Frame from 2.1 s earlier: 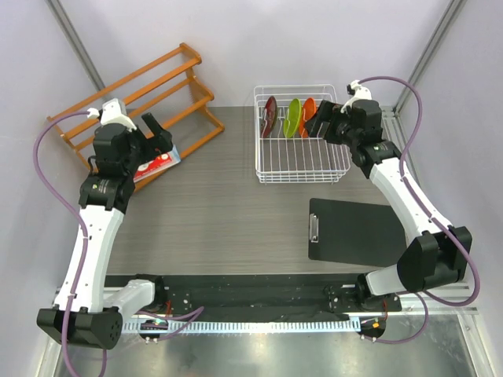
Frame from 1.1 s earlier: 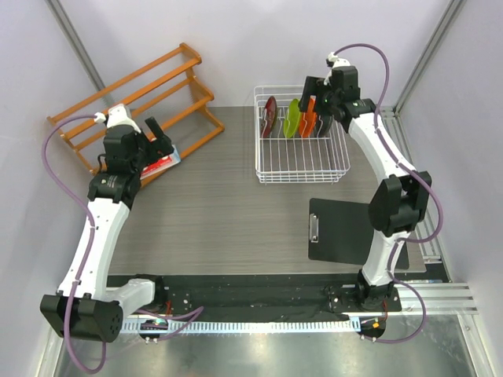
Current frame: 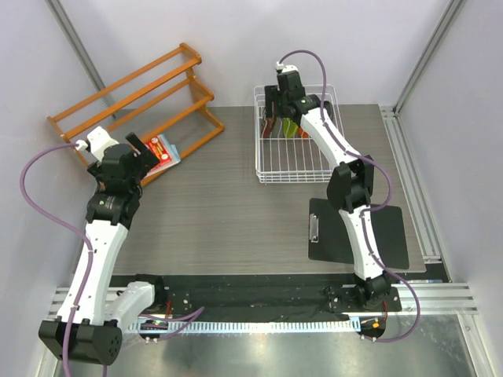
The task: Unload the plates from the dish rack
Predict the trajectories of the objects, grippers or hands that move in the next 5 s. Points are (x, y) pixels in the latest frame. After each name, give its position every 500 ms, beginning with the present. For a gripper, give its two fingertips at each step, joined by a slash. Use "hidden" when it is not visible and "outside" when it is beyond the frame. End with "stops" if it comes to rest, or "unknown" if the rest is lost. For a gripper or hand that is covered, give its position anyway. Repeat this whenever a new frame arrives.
red floral plate: (269, 117) (269, 117) (269, 117) hidden hidden (276, 113) (250, 170) (232, 172) (227, 173) (220, 181) (204, 198)
robot's left gripper: (122, 170)/(147, 151) (124, 172)/(149, 153) (124, 172)/(149, 153) (126, 172)/(151, 154) (131, 170)/(156, 152) (168, 165)/(190, 153) (195, 171)/(209, 162) (203, 179)/(213, 173) (212, 176)/(216, 174) (210, 178)/(211, 178) (194, 202)/(195, 201)
robot's right gripper: (268, 112)/(287, 111) (272, 114)/(279, 113) (272, 118)/(278, 117) (273, 115)/(275, 115) (280, 107)/(282, 106) (288, 113)/(291, 112) (262, 169)/(264, 168) (244, 171)/(246, 171) (237, 170)/(238, 170) (238, 173)/(244, 175) (267, 141)/(281, 141)

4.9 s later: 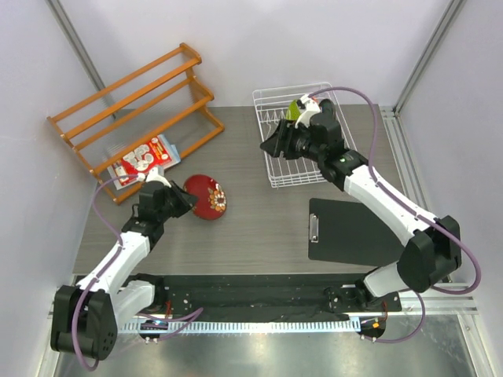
red floral plate: (204, 197) (202, 204) stops
lime green plate: (295, 119) (295, 119) (295, 119) (295, 119) (295, 119) (295, 119) (297, 120) (290, 134) (258, 169) (236, 175) (228, 177)
robot's left gripper: (194, 198)/(196, 197) (191, 206)/(193, 205) (184, 216)/(191, 210) (182, 216)/(191, 209) (177, 215)/(191, 205) (168, 212)/(190, 197) (168, 205)/(190, 191) (182, 197)/(202, 185) (201, 189)/(217, 179) (209, 185)/(218, 179) (214, 179)/(214, 179)
robot's right gripper: (262, 145)/(275, 145) (290, 134)/(305, 137) (293, 132)/(308, 134) (294, 118)/(308, 119) (294, 114)/(307, 114) (304, 116)/(305, 116) (302, 115)/(304, 115) (309, 118)/(310, 118) (265, 173)/(266, 173) (244, 173)/(245, 174) (240, 175)/(243, 176)

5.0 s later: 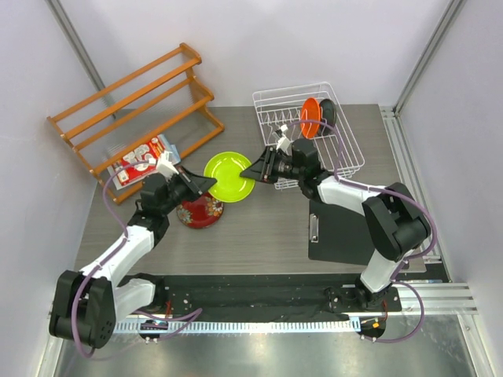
lime green plate: (229, 177) (206, 188) (201, 199) (201, 203) stops
orange plate: (311, 117) (311, 117) (311, 117) (311, 117) (310, 118) (310, 119) (306, 118) (300, 116) (254, 169) (246, 176) (229, 184)
dark teal plate: (327, 116) (327, 116) (327, 116) hidden hidden hidden hidden hidden (315, 129) (314, 131) (312, 133)
white wire dish rack: (307, 135) (307, 135) (307, 135) (307, 135) (307, 135) (307, 135) (306, 135) (304, 136) (286, 145) stops
robot's left gripper: (214, 179)/(214, 179) (189, 190)/(190, 190) (187, 205)/(188, 205) (177, 215)/(195, 201) (179, 196)/(200, 185) (185, 196)/(206, 187) (185, 196)/(206, 188) (185, 197)/(207, 188) (200, 194)/(218, 186) (205, 191)/(221, 183) (216, 187)/(220, 185)
robot's right gripper: (240, 175)/(243, 176) (252, 163)/(266, 164) (265, 163)/(280, 164) (288, 143)/(304, 146) (306, 120)/(323, 121) (319, 113)/(321, 113) (320, 115)/(322, 115) (316, 113)/(317, 113) (269, 165)/(271, 165) (262, 171)/(263, 171) (243, 178)/(244, 178)

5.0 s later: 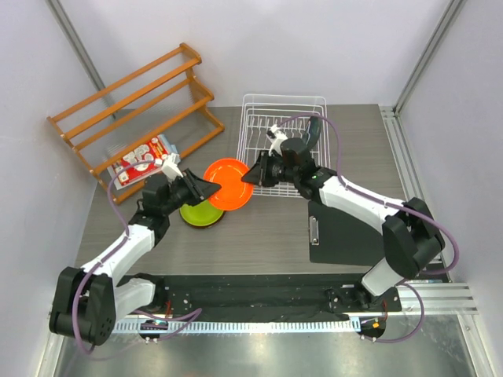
orange plate: (229, 184) (217, 184) (199, 198) (201, 207) stops
dark teal plate: (312, 133) (312, 133) (312, 133) (312, 133) (312, 133) (312, 133) (312, 132) (311, 131) hidden (252, 163) (225, 178)
robot's left gripper: (217, 187)/(220, 186) (205, 186)/(206, 186) (187, 201)/(188, 201) (182, 213)/(193, 206) (175, 210)/(196, 197) (175, 203)/(197, 191) (175, 204)/(197, 193) (177, 203)/(199, 192) (180, 203)/(202, 193) (196, 190)/(213, 182) (203, 190)/(217, 183)
robot's right gripper: (243, 179)/(244, 179) (241, 174)/(250, 173) (271, 155)/(281, 155) (302, 130)/(315, 131) (309, 126)/(322, 127) (314, 127)/(325, 127) (316, 128)/(320, 128) (316, 124)/(319, 123) (308, 108)/(312, 108) (264, 155)/(268, 155) (234, 175)/(237, 175)

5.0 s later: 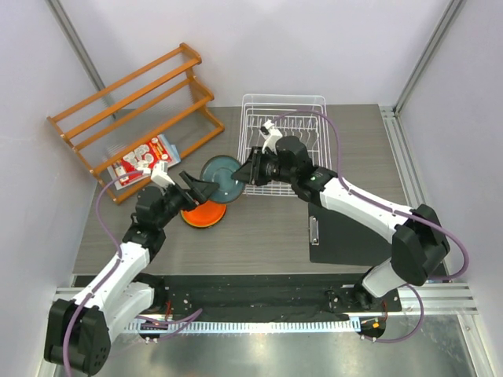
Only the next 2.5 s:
dark teal plate: (222, 179) (218, 178) (204, 195) (199, 207) (204, 206) (204, 205)
robot's left gripper: (204, 190)/(217, 183) (205, 181)/(206, 181) (187, 196)/(188, 196) (186, 208)/(188, 208) (180, 210)/(193, 202) (167, 195)/(190, 184)
robot's right gripper: (233, 176)/(236, 175) (227, 177)/(231, 178) (249, 162)/(264, 161) (270, 154)/(286, 154) (273, 157)/(289, 157) (292, 153)/(319, 152)

